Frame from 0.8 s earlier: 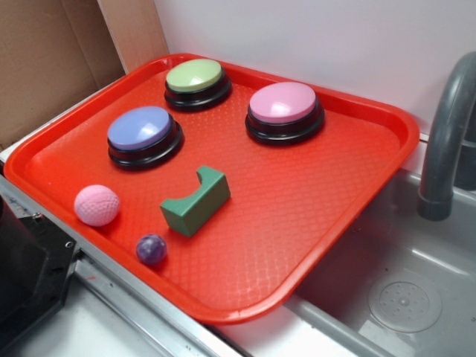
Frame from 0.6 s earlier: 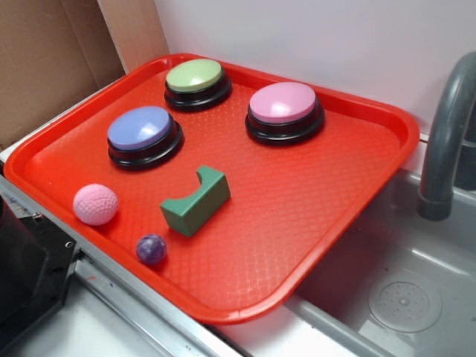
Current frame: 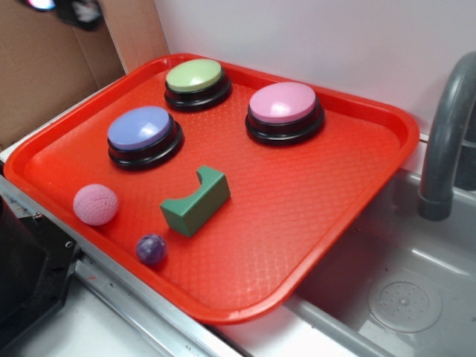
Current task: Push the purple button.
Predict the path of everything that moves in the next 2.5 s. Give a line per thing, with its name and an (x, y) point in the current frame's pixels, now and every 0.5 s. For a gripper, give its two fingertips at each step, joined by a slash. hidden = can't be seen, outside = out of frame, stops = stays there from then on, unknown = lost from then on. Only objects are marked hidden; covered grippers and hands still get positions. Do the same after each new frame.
robot's right gripper: (55, 18)/(91, 33) (114, 79)/(151, 95) (119, 125)/(155, 137) (130, 113)/(165, 127) (91, 88)/(126, 102) (68, 73)/(103, 87)

